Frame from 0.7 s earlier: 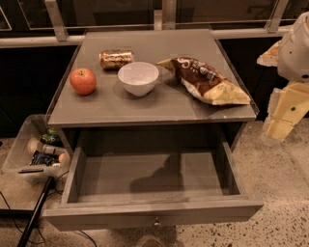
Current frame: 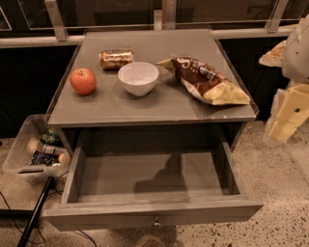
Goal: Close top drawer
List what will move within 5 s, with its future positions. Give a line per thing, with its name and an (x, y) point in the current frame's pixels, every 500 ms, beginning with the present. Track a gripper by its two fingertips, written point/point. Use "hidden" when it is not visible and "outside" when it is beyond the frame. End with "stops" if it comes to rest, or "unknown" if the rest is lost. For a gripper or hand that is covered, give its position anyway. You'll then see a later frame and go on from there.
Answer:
robot gripper with yellow fingers: (260, 62)/(270, 144) (259, 95)/(266, 154) (258, 128)/(261, 164) (252, 161)/(254, 170) (252, 165)/(253, 172) (235, 172)/(235, 179) (216, 186)/(216, 191) (209, 196)/(208, 202) (212, 203)/(211, 209) (212, 212)/(211, 219) (208, 228)/(208, 237)

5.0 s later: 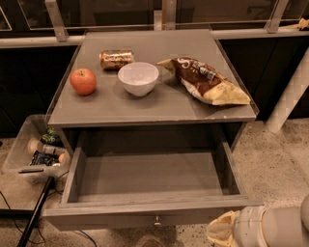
gray wooden top drawer: (153, 177) (153, 177) (153, 177) (153, 177) (153, 177) (153, 167) (153, 158) (153, 157) (153, 153) (153, 153) (152, 148)
robot gripper with yellow fingers: (208, 228)/(208, 237) (203, 227)/(203, 236) (198, 227)/(198, 236) (194, 224)/(193, 238) (194, 214)/(190, 245) (196, 197)/(196, 238) (195, 184)/(188, 212) (191, 173)/(190, 177) (192, 168)/(191, 172) (191, 168)/(190, 172) (189, 159)/(185, 188)

